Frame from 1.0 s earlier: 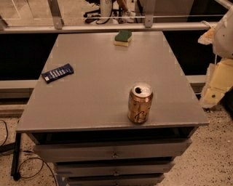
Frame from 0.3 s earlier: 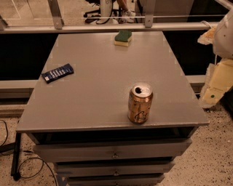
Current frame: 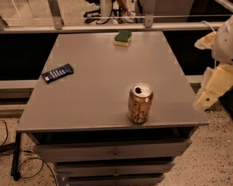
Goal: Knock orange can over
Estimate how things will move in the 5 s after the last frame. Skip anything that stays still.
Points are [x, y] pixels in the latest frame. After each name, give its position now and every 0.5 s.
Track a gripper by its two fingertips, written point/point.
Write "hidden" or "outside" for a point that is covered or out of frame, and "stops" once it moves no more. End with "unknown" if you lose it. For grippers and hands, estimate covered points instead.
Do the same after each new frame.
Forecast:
orange can: [140, 103] [140, 103] [140, 103] [140, 103] [138, 104] [141, 103] [150, 90] [158, 71] [162, 49] [147, 56] [148, 63]
robot gripper: [196, 45]/[197, 107] [182, 60]/[181, 117] [165, 72]/[163, 126] [145, 78]/[141, 128] [130, 87]/[125, 128] [133, 87]/[128, 115] [141, 76]/[138, 99] [149, 59]/[149, 81] [149, 43]/[152, 62] [139, 50]/[142, 70] [143, 56]/[146, 77]

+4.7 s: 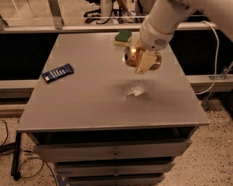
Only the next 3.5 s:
orange can: [142, 58] [152, 65] [161, 71] [161, 69] [155, 74] [156, 77] stops
robot gripper: [135, 52]/[138, 72] [146, 58]/[150, 79] [157, 64]/[161, 85] [157, 63]/[160, 84] [151, 56]/[165, 90] [154, 56]/[168, 93] [170, 54]/[179, 91] [193, 51]/[194, 87]

